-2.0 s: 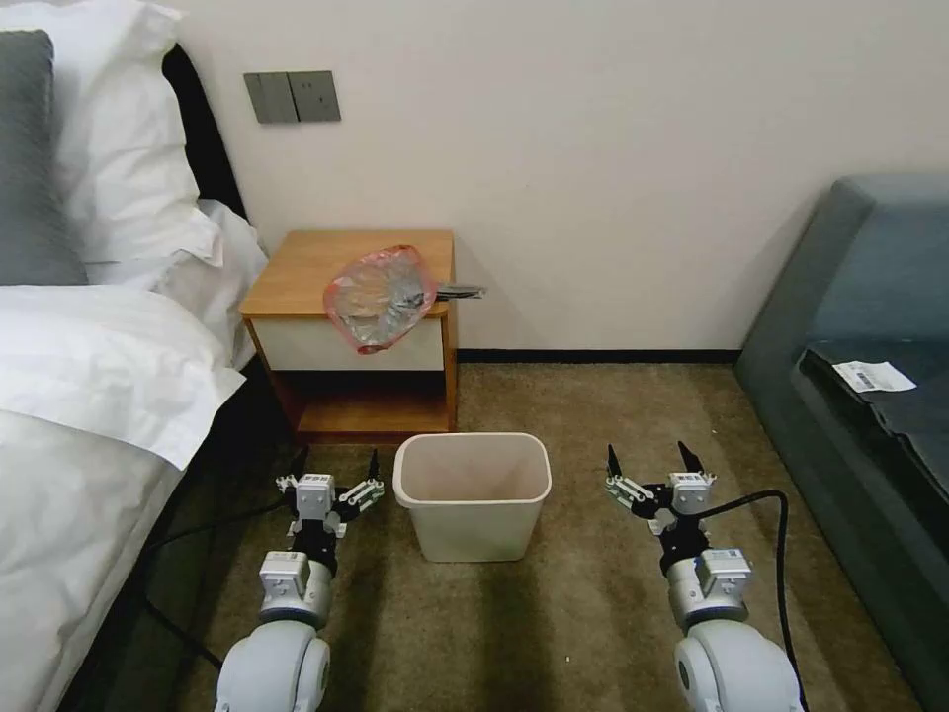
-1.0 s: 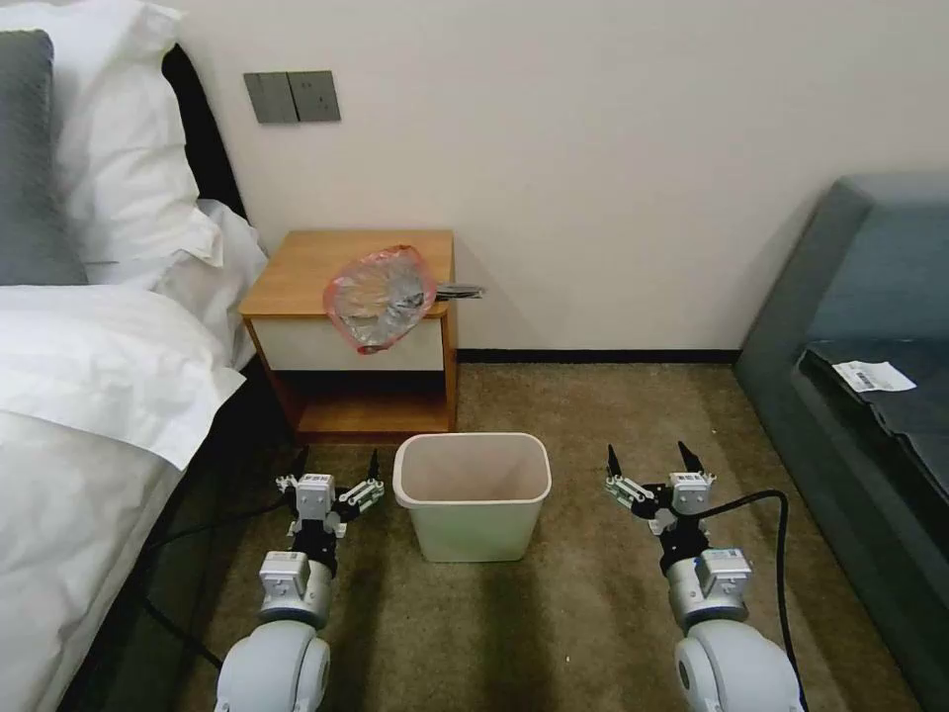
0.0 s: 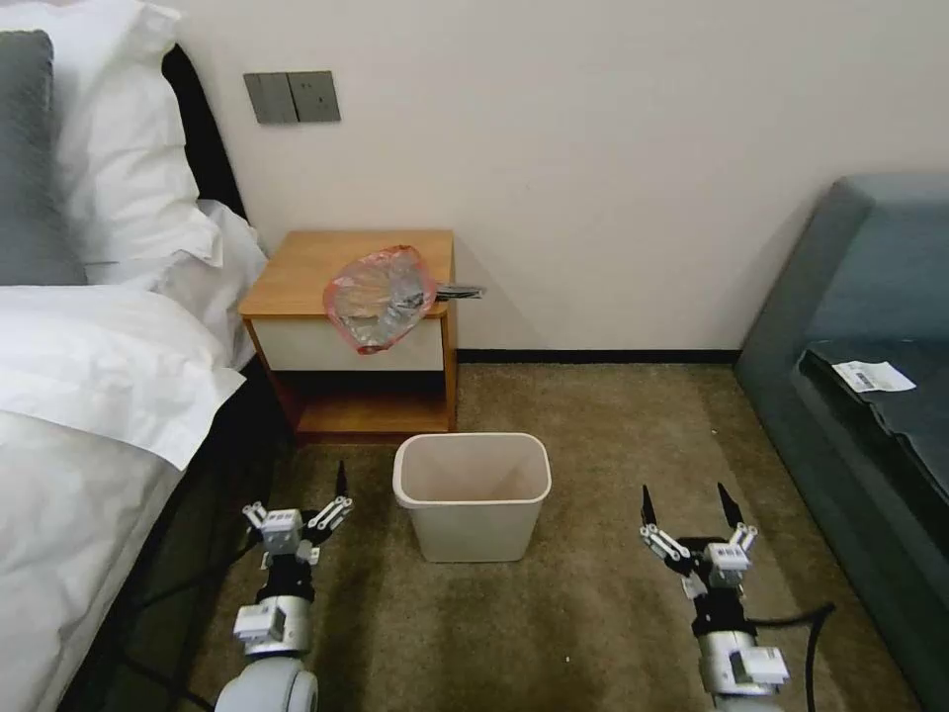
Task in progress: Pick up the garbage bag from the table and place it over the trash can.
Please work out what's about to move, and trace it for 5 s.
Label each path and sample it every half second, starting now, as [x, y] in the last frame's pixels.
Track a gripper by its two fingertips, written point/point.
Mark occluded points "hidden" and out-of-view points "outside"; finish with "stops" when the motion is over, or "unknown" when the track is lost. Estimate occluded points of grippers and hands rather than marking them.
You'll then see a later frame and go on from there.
translucent garbage bag with red rim: [387, 298] [387, 298] [387, 298] [387, 298] [387, 298] [387, 298] [387, 298] [387, 298] [387, 306] [387, 318] [385, 375]
robot's left gripper: [274, 467]/[343, 462] [264, 456]/[334, 451] [261, 451]/[334, 448] [261, 458]/[332, 454] [273, 461]/[343, 456] [278, 467]/[347, 462] [276, 469]/[345, 463] [272, 470]/[342, 464] [274, 470]/[344, 465] [277, 467]/[346, 462] [264, 467]/[338, 461]
robot's right gripper: [720, 486]/[647, 487] [721, 444]/[646, 451] [654, 375]/[587, 389] [560, 349]/[505, 358] [526, 297]/[479, 331] [489, 276]/[455, 318] [480, 256]/[450, 301] [477, 268]/[461, 295] [468, 283]/[466, 286] [469, 295]/[469, 295] [473, 352]/[473, 352]

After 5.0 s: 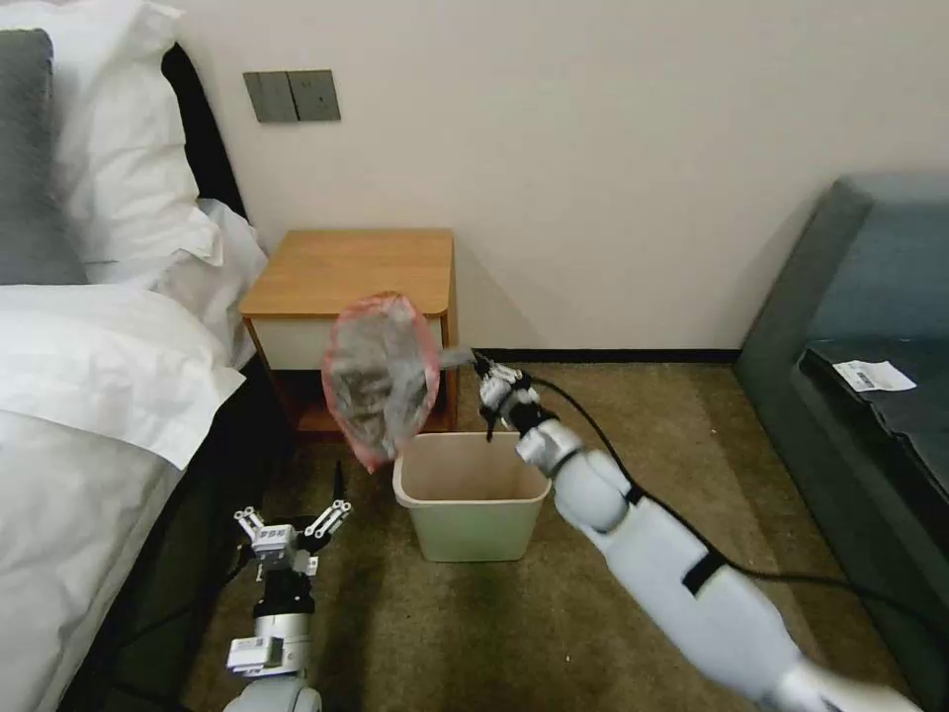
translucent garbage bag with red rim: [385, 375] [395, 458] [403, 491] [403, 494] [402, 494] [397, 484] stops
robot's left gripper: [264, 467]/[338, 461] [270, 465]/[345, 460] [276, 466]/[350, 462] [282, 466]/[355, 463] [288, 463]/[360, 462] [285, 459]/[354, 453] [357, 466]/[413, 460] [351, 475]/[402, 465] [359, 474]/[410, 464] [338, 461]/[394, 452] [357, 475]/[410, 469]
robot's right gripper: [473, 352]/[473, 352] [471, 427]/[471, 427] [483, 448]/[483, 449] [500, 443]/[488, 464] [533, 427]/[509, 482] [532, 386]/[498, 436] [514, 383]/[473, 431] [518, 396]/[476, 444] [514, 401]/[472, 450] stops

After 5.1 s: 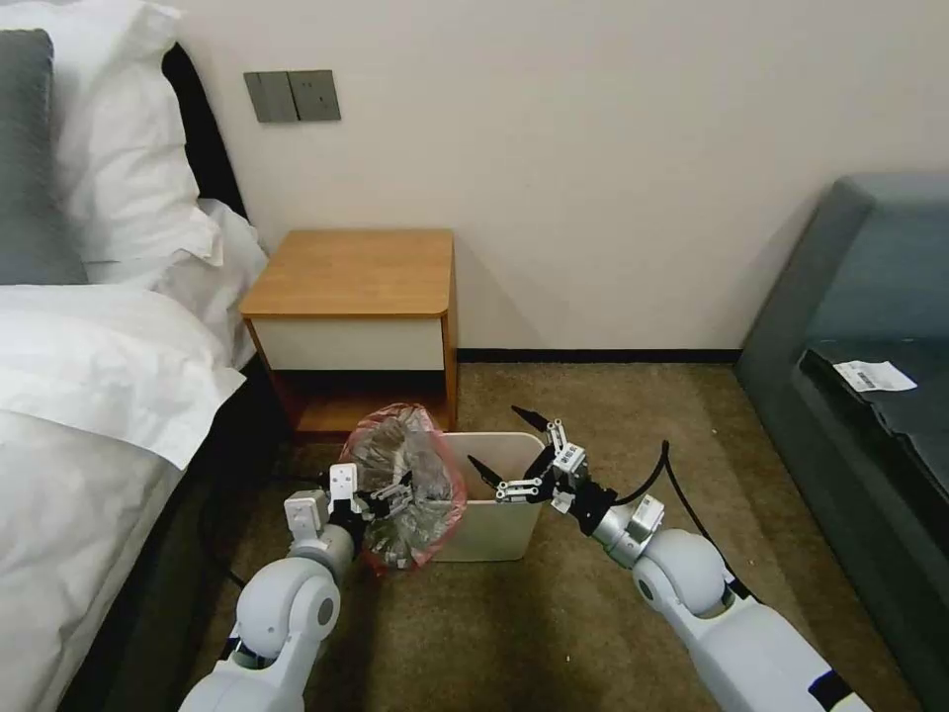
translucent garbage bag with red rim: [403, 485] [405, 485] [411, 487] [412, 485] [416, 490] [399, 478] [378, 462] stops
beige trash can: [472, 495] [472, 495] [472, 495] [472, 497] [468, 506] [451, 485] [431, 458] [426, 446] [433, 444] stops
robot's left gripper: [356, 478]/[410, 471] [351, 480]/[407, 473] [359, 483]/[412, 478] [368, 483]/[412, 479] [397, 493]/[410, 492] [391, 489]/[397, 489] [340, 437]/[348, 435] [340, 435]/[348, 434] [357, 438]/[366, 437] stops
robot's right gripper: [516, 409]/[474, 457] [518, 416]/[476, 463] [522, 423]/[479, 469] [523, 424]/[479, 470] [525, 422]/[481, 467] [520, 419]/[476, 464] [493, 388]/[440, 423] [451, 416]/[409, 449] [443, 423]/[403, 450] [430, 428]/[400, 448] [416, 434]/[408, 440]

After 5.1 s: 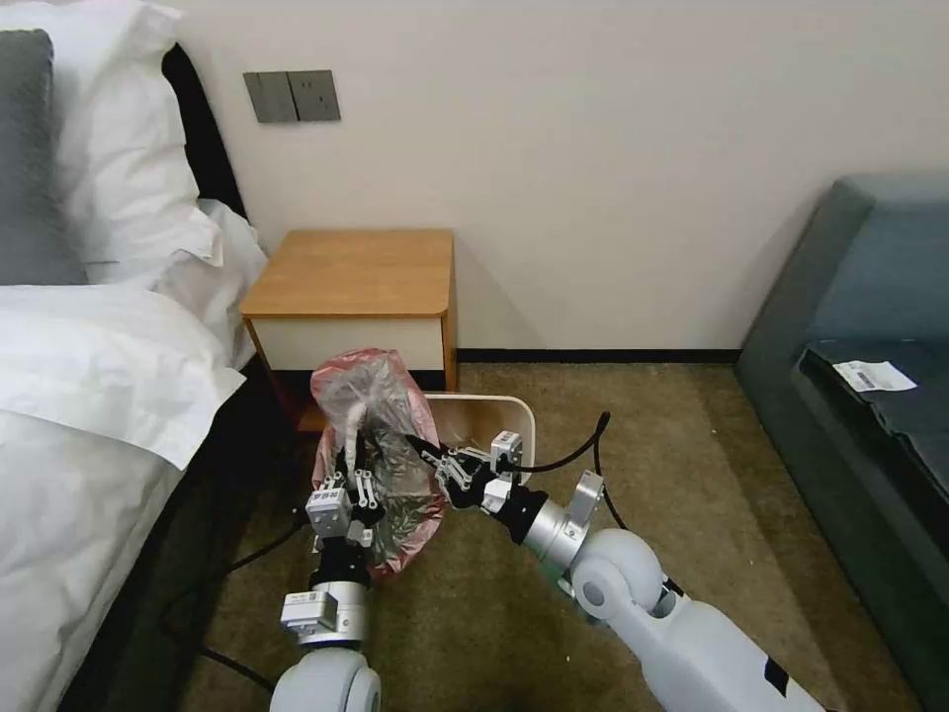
translucent garbage bag with red rim: [378, 457] [384, 456] [391, 454] [401, 444] [407, 440] [411, 438] [421, 431] [434, 421] [430, 409] [426, 398] [430, 399]
beige trash can: [437, 444] [430, 448] [421, 454] [406, 445] [397, 441] [396, 440] [410, 435] [432, 429] [425, 414] [418, 399] [420, 406]
robot's left gripper: [351, 436]/[359, 435] [345, 443]/[353, 442] [334, 446]/[342, 445] [314, 439]/[322, 437] [300, 440]/[309, 438] [299, 436]/[308, 435] [336, 441]/[344, 439] [338, 424]/[345, 422] [312, 398]/[318, 393] [343, 399]/[348, 392] [341, 398]/[347, 389]
robot's right gripper: [414, 435]/[410, 438] [422, 425]/[422, 425] [450, 406]/[450, 406] [479, 404]/[479, 404] [498, 397]/[497, 397] [522, 395]/[521, 395] [518, 391]/[518, 391] [514, 397]/[514, 397] [501, 395]/[501, 395] [491, 388]/[491, 388] [493, 386]/[493, 386]

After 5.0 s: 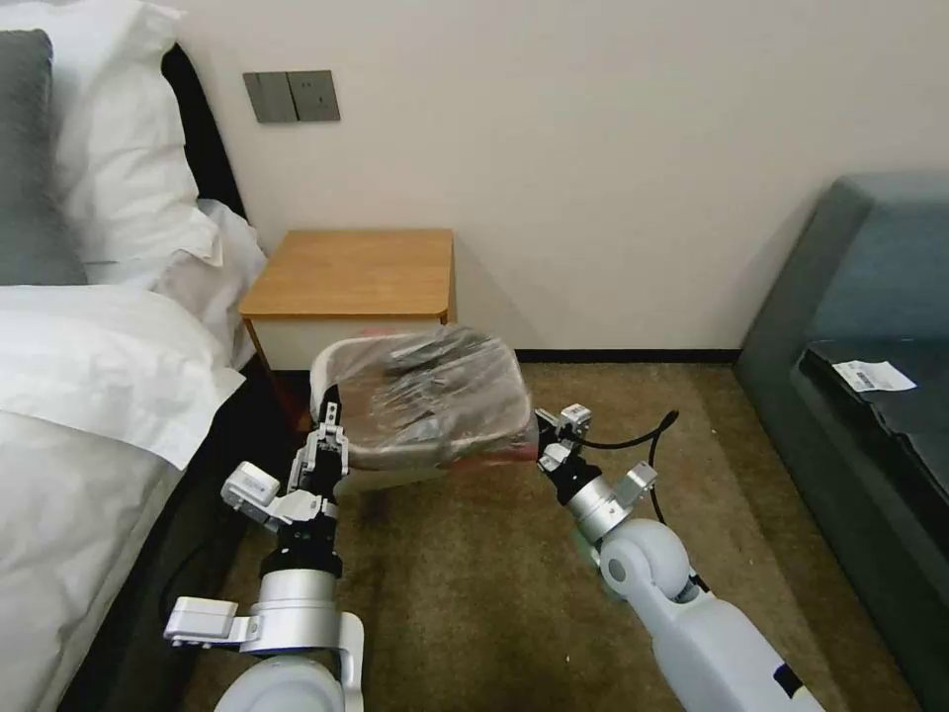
translucent garbage bag with red rim: [430, 399] [432, 402] [439, 403] [434, 412] [428, 420] [436, 414] [436, 414] [434, 422] [440, 422] [445, 423] [447, 436]
beige trash can: [420, 406] [418, 409] [427, 400] [424, 412] [420, 423] [427, 418] [429, 414] [428, 418] [434, 418] [440, 422] [442, 435]
robot's left gripper: [341, 398]/[347, 389] [335, 398]/[340, 389] [326, 376]/[328, 367] [323, 371]/[324, 360] [337, 397]/[342, 388] [355, 413]/[360, 407] [358, 419]/[363, 413] [354, 411]/[358, 405] [351, 415]/[355, 409] [353, 415]/[356, 410] [362, 429]/[366, 425]
robot's right gripper: [493, 386]/[493, 386] [504, 387]/[504, 387] [508, 399]/[508, 399] [508, 404]/[508, 404] [524, 403]/[514, 407] [566, 361]/[524, 378] [579, 361]/[524, 383] [559, 403]/[509, 429] [579, 398]/[527, 424] [608, 390]/[555, 415] [608, 357]/[551, 384]

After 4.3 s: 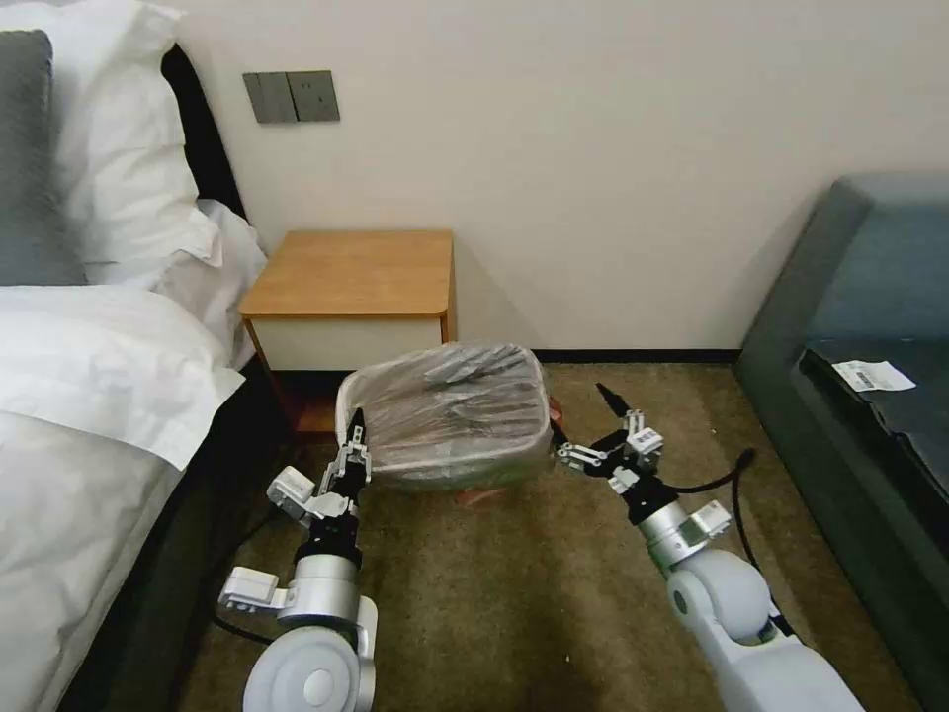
translucent garbage bag with red rim: [445, 418] [446, 431] [447, 443] [446, 451] [444, 456] [441, 460] [445, 462] [449, 464] [451, 470] [449, 477] [446, 484]
beige trash can: [439, 417] [441, 430] [443, 443] [441, 450] [437, 453] [432, 456] [433, 456] [436, 457] [440, 464] [441, 475] [442, 486]
robot's left gripper: [354, 418]/[358, 412] [354, 423]/[358, 418] [367, 430]/[374, 427] [368, 427]/[376, 426] [372, 426]/[380, 426] [376, 435]/[384, 434] [375, 434]/[383, 434] [380, 437]/[388, 437] [383, 441]/[391, 441] [376, 441]/[383, 441] [362, 455]/[369, 454]
robot's right gripper: [606, 387]/[551, 412] [610, 376]/[558, 397] [537, 382]/[485, 432] [475, 438]/[464, 460] [457, 456]/[457, 457] [438, 454]/[438, 454] [419, 447]/[419, 448] [423, 442]/[423, 442] [419, 442]/[419, 442] [417, 440]/[416, 440] [431, 458]/[431, 458]

